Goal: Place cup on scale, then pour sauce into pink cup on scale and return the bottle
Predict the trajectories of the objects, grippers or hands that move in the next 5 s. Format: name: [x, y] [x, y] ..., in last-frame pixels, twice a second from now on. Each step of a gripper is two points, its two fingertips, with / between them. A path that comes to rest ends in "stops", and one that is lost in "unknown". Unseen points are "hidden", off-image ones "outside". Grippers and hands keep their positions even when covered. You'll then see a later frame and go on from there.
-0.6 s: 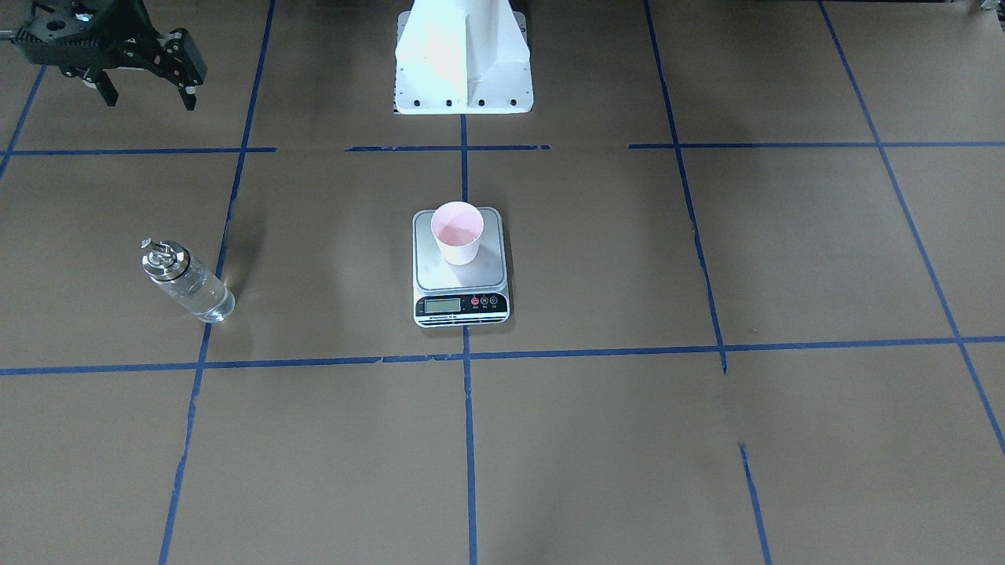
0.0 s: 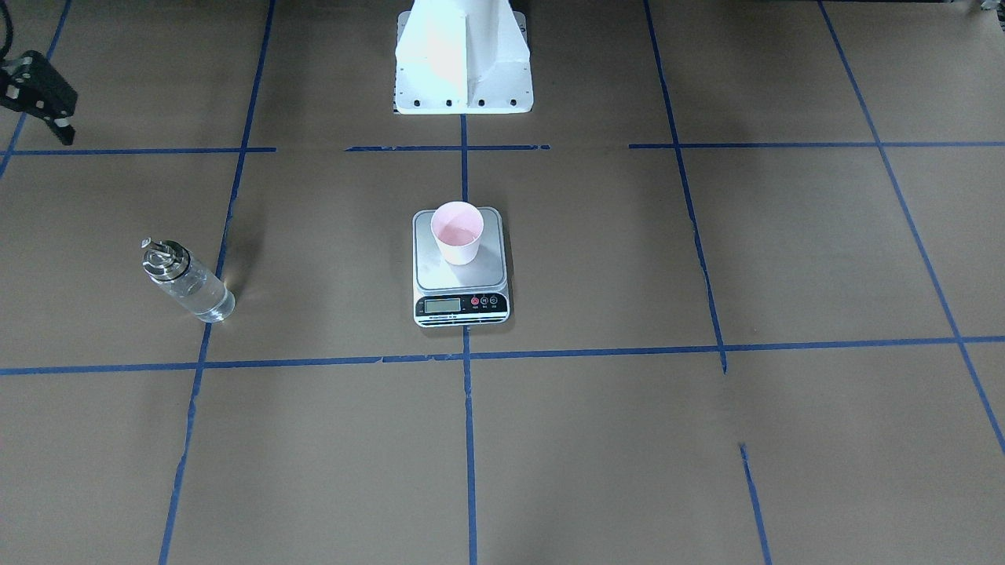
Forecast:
robot's right gripper: [72, 136]/outside outside outside outside outside outside stops

